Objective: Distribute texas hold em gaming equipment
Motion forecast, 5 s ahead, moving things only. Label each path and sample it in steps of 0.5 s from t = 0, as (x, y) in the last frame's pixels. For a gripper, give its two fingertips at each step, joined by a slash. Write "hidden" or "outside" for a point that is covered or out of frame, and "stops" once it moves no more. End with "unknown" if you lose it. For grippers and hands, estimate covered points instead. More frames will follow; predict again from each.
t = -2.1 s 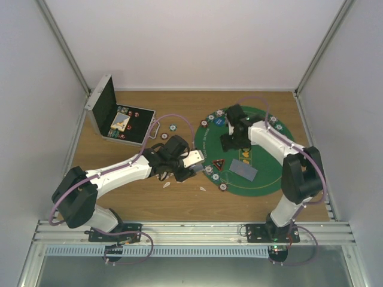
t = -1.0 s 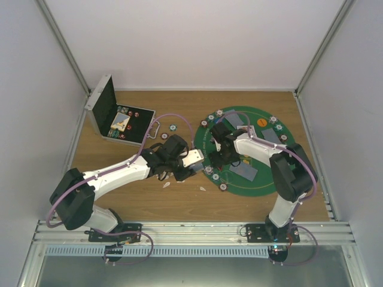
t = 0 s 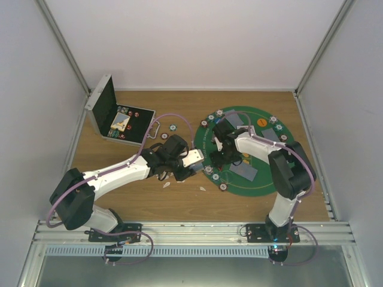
red and black triangular marker: (218, 164) (219, 164) (219, 160) (219, 143) (218, 130) (214, 130) stops
robot's right gripper: (214, 165)/(229, 160) (214, 166)/(228, 161) (216, 163)/(228, 159) (219, 129)/(231, 128) (214, 129)/(225, 127) (210, 130)/(221, 128) (211, 129)/(222, 128) (209, 129)/(223, 128) (212, 132)/(227, 132) (194, 158)/(205, 156) (194, 164)/(203, 161)

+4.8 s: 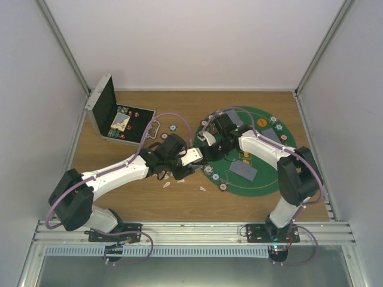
blue-backed playing card: (194, 165) (194, 166) (195, 166) (198, 165) (222, 153) (240, 148) (245, 144) (247, 142) (247, 142) (247, 143) hidden
robot's right gripper: (192, 163)/(202, 160) (196, 164)/(205, 161) (200, 163)/(206, 161) (203, 162)/(203, 162) (225, 149)/(226, 149) (246, 147)/(246, 147) (251, 144)/(251, 144) (252, 141)/(253, 141) (252, 142)/(259, 142) (232, 133)/(247, 134) (197, 161)/(208, 160)

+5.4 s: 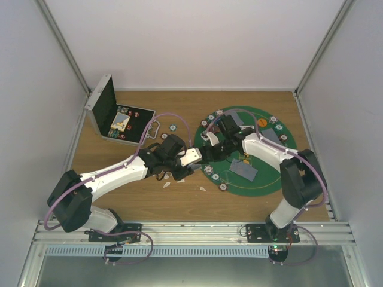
blue-backed card deck: (193, 165) (193, 165) (193, 166) (193, 166) (193, 166) (193, 166) (193, 165) (191, 164) (191, 163) (190, 162) (190, 154)
blue-backed playing card: (193, 165) (194, 165) (195, 166) (195, 166) (196, 165) (201, 163) (226, 149) (243, 145) (245, 146) stops
robot's left gripper: (188, 161)/(193, 172) (187, 162)/(193, 173) (187, 162)/(193, 173) (188, 162)/(193, 173) (188, 162)/(193, 173) (188, 162)/(193, 173) (187, 161)/(193, 172) (185, 160)/(191, 170) (185, 159)/(191, 169) (185, 159)/(191, 169) (184, 151)/(192, 160)
robot's right gripper: (193, 162)/(204, 161) (196, 164)/(206, 162) (198, 164)/(204, 163) (199, 164)/(202, 164) (201, 164)/(202, 164) (205, 162)/(205, 162) (233, 149)/(233, 149) (252, 147)/(252, 147) (251, 146)/(251, 146) (252, 150)/(254, 151) (256, 144)/(266, 149)

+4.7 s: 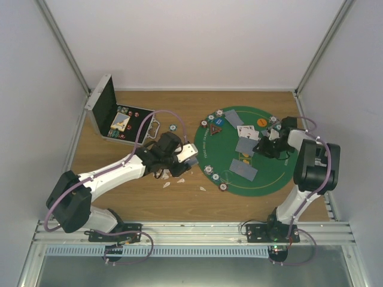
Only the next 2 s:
blue-backed card deck: (190, 161) (188, 152) (172, 160) (173, 153) (173, 153)
robot's left gripper: (184, 157)/(190, 167) (182, 151)/(192, 157) (167, 156)/(179, 159) (165, 153)/(184, 155) (146, 132)/(166, 131)
robot's right gripper: (253, 150)/(258, 153) (258, 138)/(271, 143) (258, 136)/(272, 142) (258, 137)/(274, 143) (267, 131)/(285, 137)

